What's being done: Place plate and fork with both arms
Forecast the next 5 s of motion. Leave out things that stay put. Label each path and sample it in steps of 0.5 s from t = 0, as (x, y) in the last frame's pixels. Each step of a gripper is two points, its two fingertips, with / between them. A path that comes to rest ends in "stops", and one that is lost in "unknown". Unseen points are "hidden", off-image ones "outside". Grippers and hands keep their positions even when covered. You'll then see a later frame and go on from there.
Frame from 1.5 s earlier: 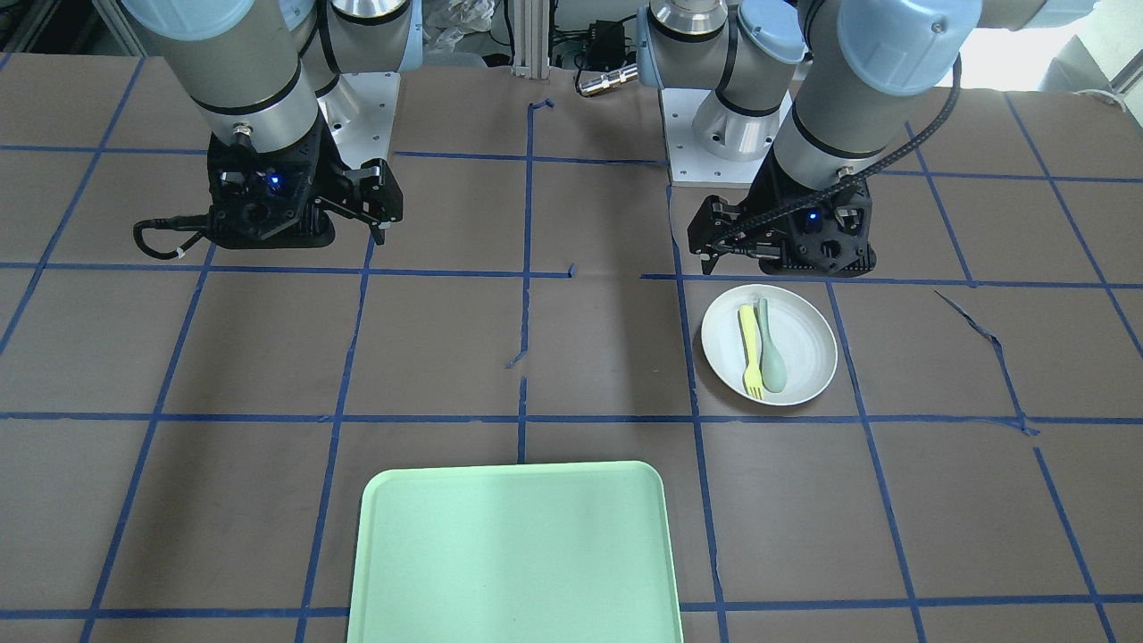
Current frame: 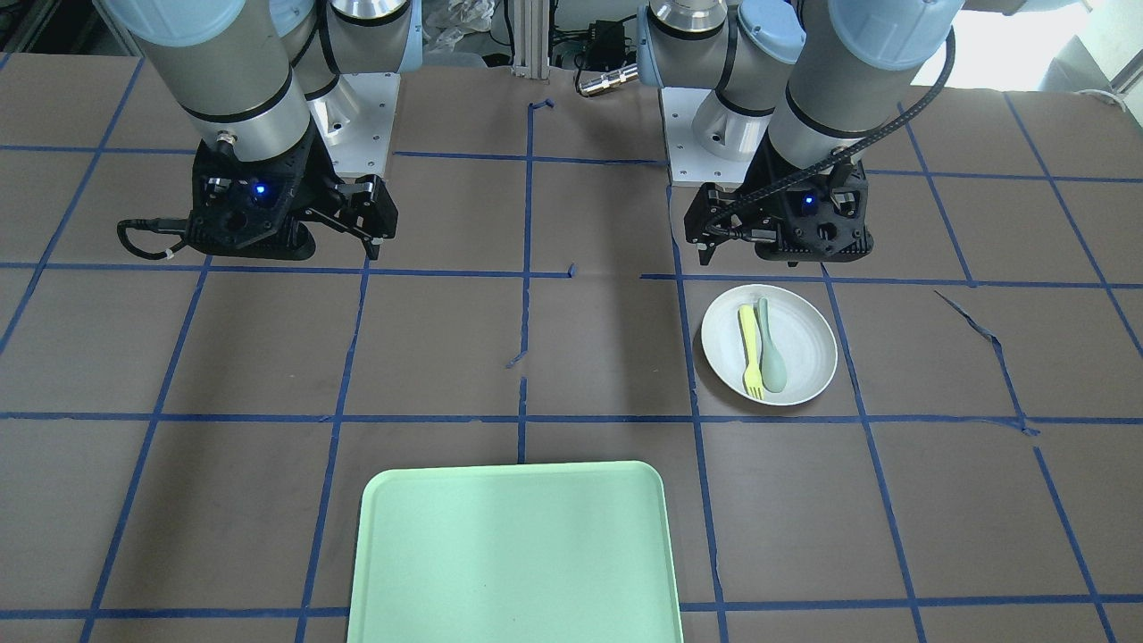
white round plate: (768, 345) (768, 345) (768, 345) (768, 345) (768, 345) (768, 345) (768, 345) (768, 345) (769, 345) (775, 348) (781, 368)
yellow plastic fork: (750, 352) (750, 352) (750, 352) (750, 352) (750, 352) (750, 352) (750, 352) (750, 352) (751, 352) (755, 355) (760, 377)
pale green spoon: (770, 348) (770, 348) (770, 348) (770, 348) (770, 348) (770, 348) (770, 348) (770, 348) (770, 348) (775, 351) (781, 369)
robot's left gripper: (784, 261)/(705, 261) (784, 258)/(705, 257) (785, 258)/(705, 257) (808, 274)/(728, 277) (903, 299)/(834, 314) (912, 322)/(852, 328) (870, 344)/(819, 343) (849, 350)/(810, 345) (837, 350)/(817, 347) (830, 350)/(828, 350) (852, 360)/(850, 359)
robot's right gripper: (373, 255)/(286, 250) (373, 256)/(286, 251) (371, 267)/(283, 262) (372, 274)/(284, 269) (372, 278)/(283, 275) stops

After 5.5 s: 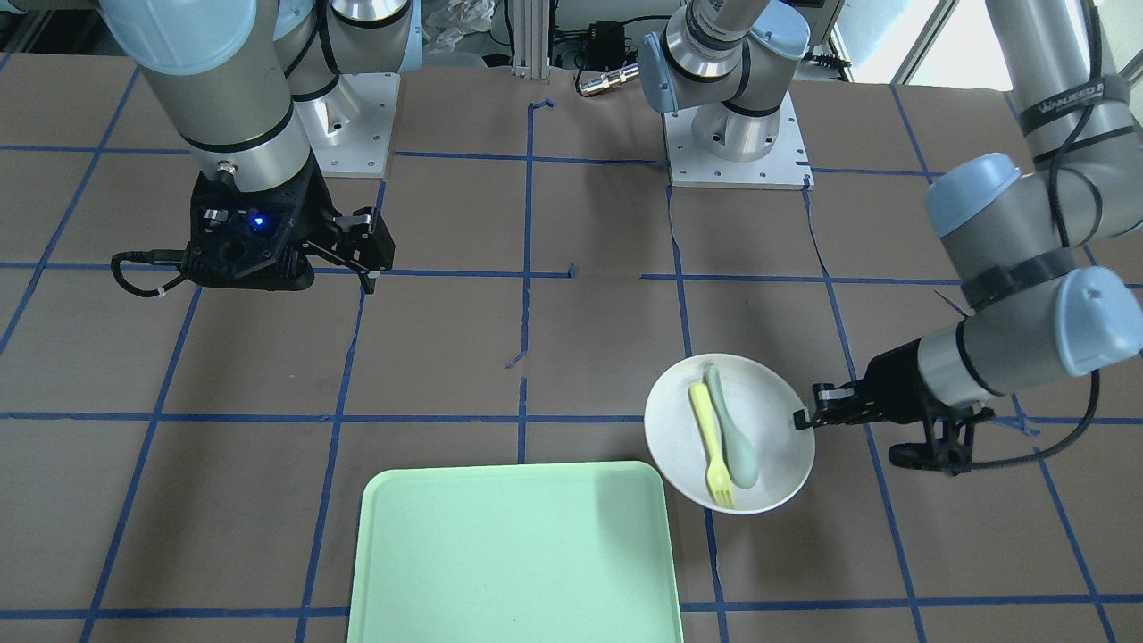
white round plate: (729, 432) (585, 528) (536, 541) (522, 546) stops
yellow plastic fork: (711, 443) (569, 539) (522, 551) (508, 556) stops
pale green spoon: (732, 432) (592, 525) (548, 537) (535, 540) stops
robot's left gripper: (789, 430)/(786, 430) (668, 521)/(665, 521) (611, 539)/(608, 539) (599, 544)/(596, 543) (639, 546)/(592, 538) (719, 495)/(647, 486) (767, 453)/(693, 447) (778, 442)/(702, 437) (772, 435)/(698, 431) stops
robot's right gripper: (369, 288)/(280, 285) (368, 290)/(279, 287) (368, 290)/(278, 287) (367, 292)/(277, 289) (370, 334)/(278, 333) (400, 440)/(311, 442) (450, 517)/(373, 523) (494, 547)/(446, 552) (510, 546)/(472, 550) (513, 547)/(477, 551) (519, 547)/(484, 550)

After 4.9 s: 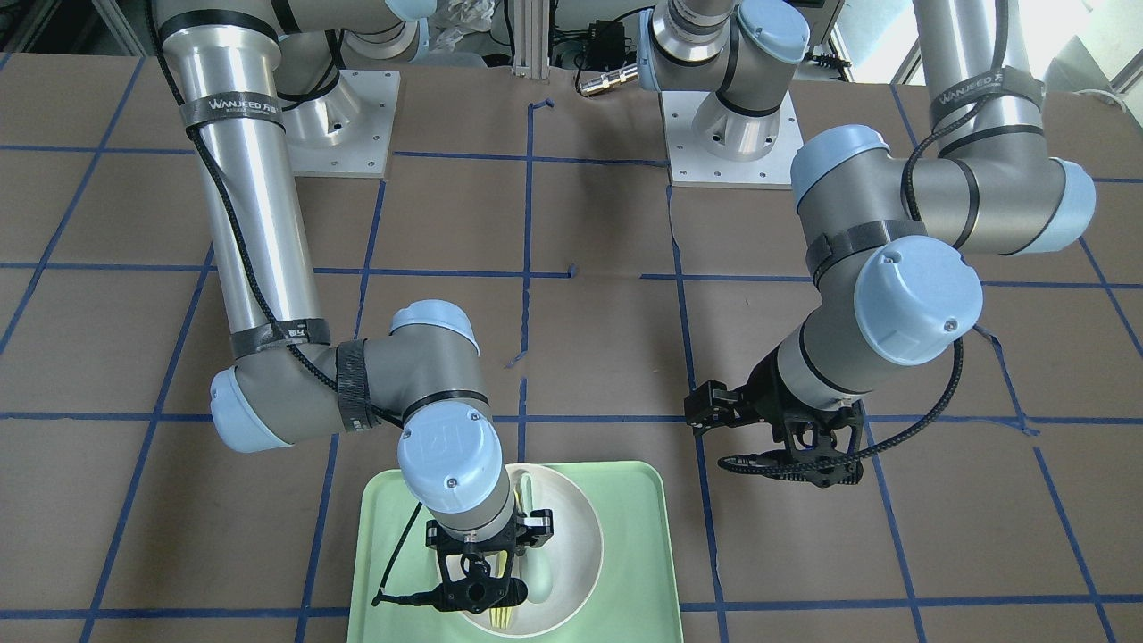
yellow plastic fork: (505, 557) (503, 557) (485, 559) (438, 562) (391, 566) (391, 570) stops
robot's left gripper: (771, 434)/(698, 429) (771, 433)/(698, 429) (773, 434)/(701, 430) (779, 433)/(706, 430) (783, 431)/(710, 428) (781, 429)/(708, 426) (780, 429)/(708, 427) (781, 424)/(708, 420) (786, 376)/(710, 374) (803, 313)/(725, 321) (798, 293)/(721, 300)
robot's right gripper: (519, 547)/(484, 550) (509, 548)/(494, 550) (507, 549)/(494, 549) (471, 560)/(456, 560) (395, 556)/(381, 557) (401, 572)/(387, 573) (403, 572)/(390, 573) (418, 561)/(371, 566) (405, 466)/(322, 475) (371, 337)/(280, 343) (372, 285)/(280, 291)

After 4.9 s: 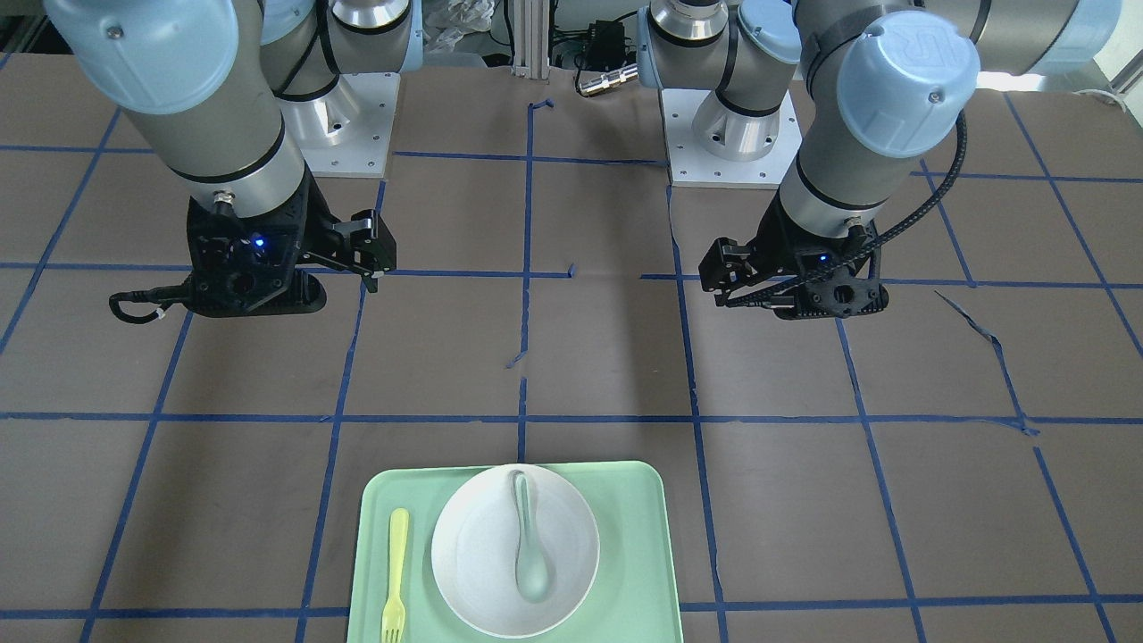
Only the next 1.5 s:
robot's left gripper: (798, 294)/(720, 300) (802, 268)/(723, 274) (789, 261)/(710, 267) (779, 265)/(700, 270)

